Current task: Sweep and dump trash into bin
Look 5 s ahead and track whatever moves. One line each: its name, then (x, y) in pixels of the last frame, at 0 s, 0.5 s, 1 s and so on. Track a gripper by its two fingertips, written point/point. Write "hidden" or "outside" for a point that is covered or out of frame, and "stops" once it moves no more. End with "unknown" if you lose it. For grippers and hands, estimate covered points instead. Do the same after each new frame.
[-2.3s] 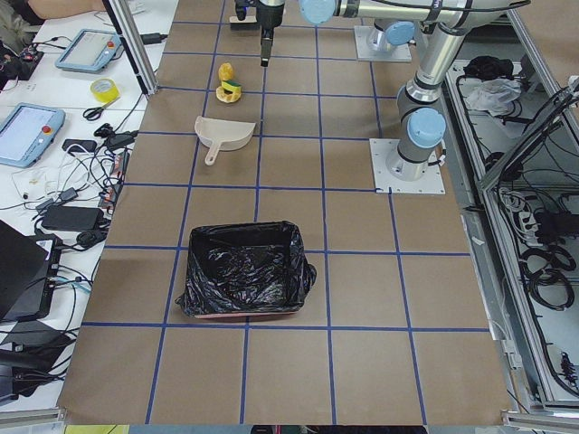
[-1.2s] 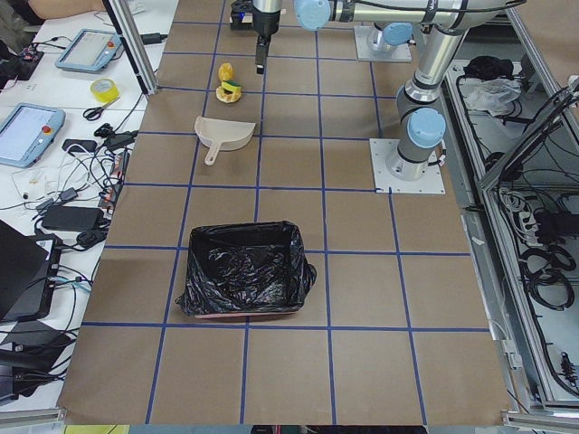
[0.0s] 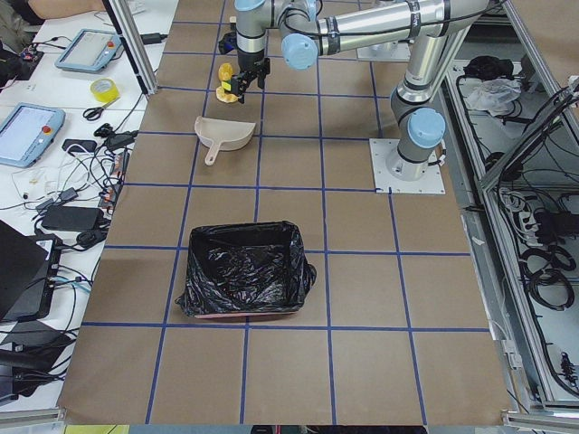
hand brush with black bristles: (252, 20) (252, 20) (252, 20) (252, 20) (252, 19) (251, 19) (246, 23) (240, 28) (234, 44) (232, 57) (235, 66)
robot's left gripper: (242, 103)/(260, 90) (242, 107)/(264, 97) (224, 120)/(250, 116) (208, 130)/(234, 130) (203, 140)/(226, 140) (199, 148)/(221, 148) (199, 151)/(220, 151) (200, 153)/(218, 152) (201, 154)/(218, 153) (202, 155)/(219, 154) (206, 155)/(217, 155)
robot's right gripper: outside (275, 6)/outside (274, 15)/(272, 5) (277, 20)/(276, 10) (278, 20)/(277, 15) (277, 18)/(276, 15) (275, 18)/(274, 15) (266, 28)/(266, 25) (258, 42)/(258, 39) (259, 58)/(260, 54) (263, 67)/(264, 64)

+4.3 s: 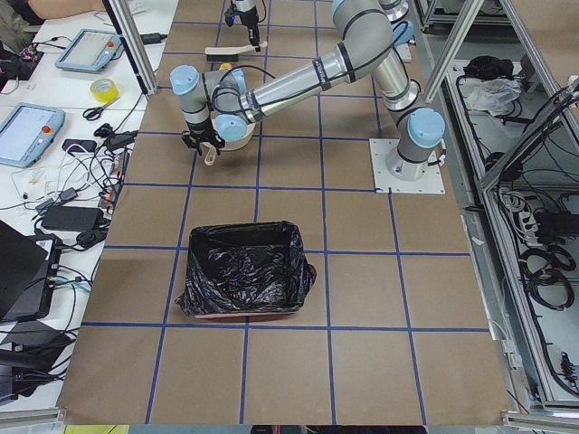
hand brush with black bristles: (231, 52) (234, 61) (237, 71) hidden hidden hidden hidden (253, 114) (247, 96) (240, 81) (226, 79)
robot's right gripper: (258, 52)/(259, 49) (261, 63)/(262, 60) (265, 73)/(266, 69) (263, 86)/(264, 82) (263, 96)/(264, 92) (266, 108)/(267, 103) (271, 119)/(273, 115) (275, 121)/(276, 117) (268, 108)/(270, 104) (257, 83)/(259, 79) (247, 81)/(249, 77)

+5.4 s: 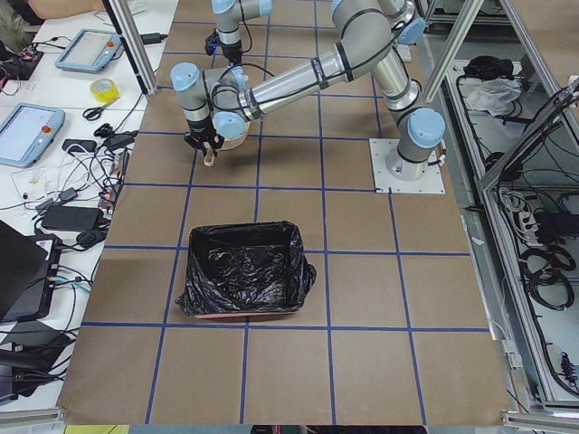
beige dustpan: (221, 137) (220, 136) (219, 136) (219, 136) (219, 136) (219, 136) (219, 136) (219, 136) (215, 138) (212, 140) (210, 143)
hand brush with black bristles: (215, 77) (211, 82) (207, 87) hidden hidden hidden hidden (229, 76) (235, 47) (242, 18) (245, 10)
robot's right gripper: (238, 85)/(239, 81) (231, 90)/(232, 86) (232, 94)/(233, 90) (238, 102)/(238, 98) (246, 111)/(247, 106) (255, 117)/(256, 112) (257, 108)/(258, 103) (249, 74)/(251, 70) (261, 43)/(262, 39) (270, 16)/(271, 13) (273, 5)/(273, 2)

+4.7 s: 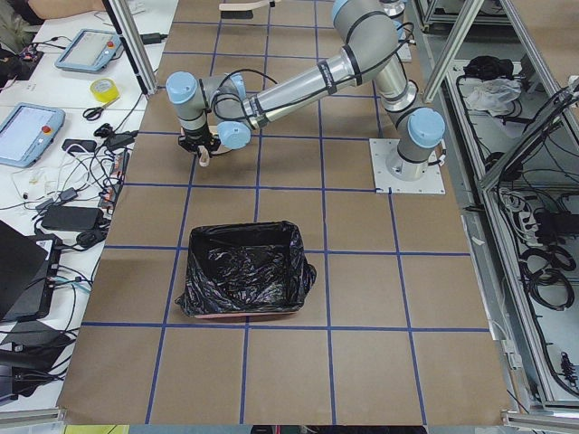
beige dustpan: (211, 141) (210, 144) (209, 146) (208, 149) (208, 153) (208, 157) (208, 160) (208, 163) stops
hand brush with black bristles: (244, 8) (245, 11) (246, 15) (247, 18) (250, 19) stops
yellow-green sponge: hidden hidden hidden (217, 141) (218, 145) (219, 148) (219, 151) stops
robot's left gripper: (201, 156)/(210, 156) (201, 159)/(210, 158) (202, 160)/(211, 159) (202, 163)/(211, 162) (202, 167)/(212, 166) (204, 173)/(214, 172) (205, 177)/(214, 176) (204, 179)/(213, 177) (200, 180)/(217, 178) stops
robot's right gripper: (272, 9)/(273, 6) (270, 9)/(271, 6) (269, 15)/(269, 12) (272, 18)/(272, 15) (271, 18)/(271, 14) (268, 15)/(269, 6) outside outside outside outside outside

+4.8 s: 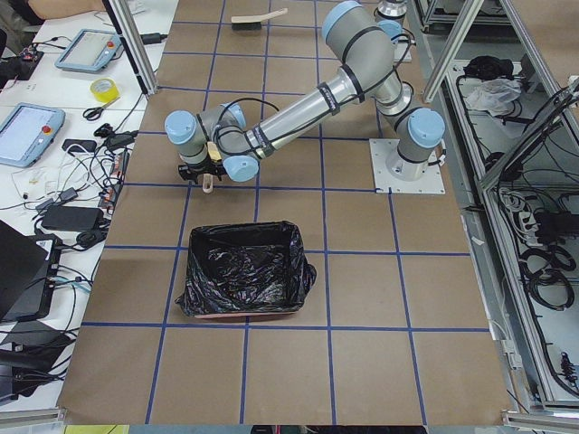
beige dustpan: (208, 165) (208, 165) (208, 165) (212, 166) (217, 167) (240, 197) (267, 231) (269, 253) (270, 273) (268, 276) (267, 278)
yellow-green sponge: (218, 155) (218, 154) (218, 154) (223, 153) (228, 151) (254, 180) (282, 214) (283, 237) (282, 259) (280, 257) (278, 256)
pale curved bread piece: hidden hidden hidden hidden (223, 160) (246, 191) (273, 227) (271, 248) (268, 268) (269, 260) (271, 252)
robot's left gripper: (198, 182)/(220, 179) (204, 183)/(217, 180) (205, 182)/(214, 181) (203, 180)/(212, 179) (207, 186)/(217, 184) (223, 218)/(235, 217) (246, 260)/(259, 262) (242, 289)/(255, 292) (234, 301)/(247, 305) (228, 297)/(241, 300) (228, 295)/(240, 298)

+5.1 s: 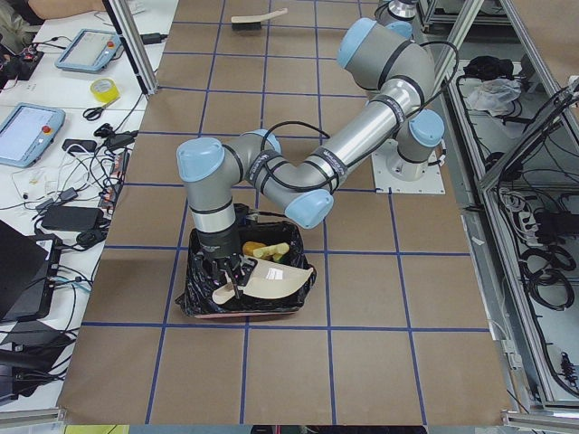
beige dustpan: (267, 278) (261, 260) (255, 241) (243, 206) (223, 168) (212, 148) (208, 142) (205, 136) (209, 136) (214, 136) (218, 138)
robot's left gripper: (226, 292)/(239, 295) (222, 285)/(234, 289) (214, 264)/(226, 269) (208, 231)/(220, 235) (198, 192)/(209, 195) (196, 163)/(206, 164) (195, 154)/(204, 155) (195, 154)/(204, 154) (200, 154)/(209, 154) (205, 154)/(214, 154) (211, 155)/(219, 154)

